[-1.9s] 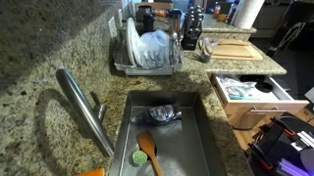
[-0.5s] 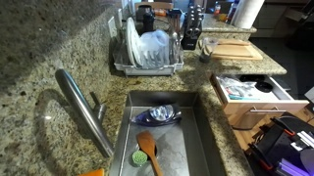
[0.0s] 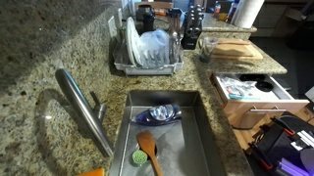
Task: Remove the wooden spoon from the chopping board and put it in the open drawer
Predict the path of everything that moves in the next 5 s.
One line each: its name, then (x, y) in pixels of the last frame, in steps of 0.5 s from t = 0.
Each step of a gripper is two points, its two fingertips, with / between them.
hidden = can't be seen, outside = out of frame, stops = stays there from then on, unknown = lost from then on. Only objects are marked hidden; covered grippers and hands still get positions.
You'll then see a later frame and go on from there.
black robot gripper: (290, 35)/(299, 39) (284, 27)/(295, 31) (276, 26)/(288, 30) (268, 28)/(280, 33) (261, 31)/(274, 35) (256, 34)/(266, 38) (251, 39)/(258, 42) (249, 43)/(253, 46) (248, 44)/(251, 47) (247, 45)/(249, 49) (247, 46)/(248, 49)

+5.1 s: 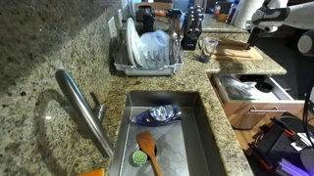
wooden spoon: (233, 43) (233, 43) (235, 41) (241, 37) (241, 36) (234, 32) (237, 32) (239, 37) (239, 39) (244, 42) (252, 49)
black robot gripper: (247, 46)/(248, 49) (248, 45)/(249, 48) (251, 42)/(253, 44) (261, 33)/(263, 35) (263, 29)/(265, 31) (251, 22)/(253, 24) (254, 19)/(256, 20) (260, 22)/(263, 24) (262, 25)/(265, 27) (268, 28)/(271, 30) (275, 32)/(277, 34)

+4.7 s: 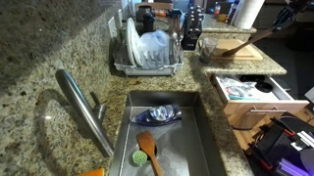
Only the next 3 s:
wooden spoon: (247, 44) (254, 52) (261, 60) (268, 71) (257, 73) (248, 81) (240, 88)
black robot gripper: (271, 28)/(273, 31) (277, 34)/(279, 36) (283, 40)/(286, 42) (281, 47)/(285, 49) (264, 51)/(267, 53) (261, 49)/(266, 53) (258, 47)/(265, 54)

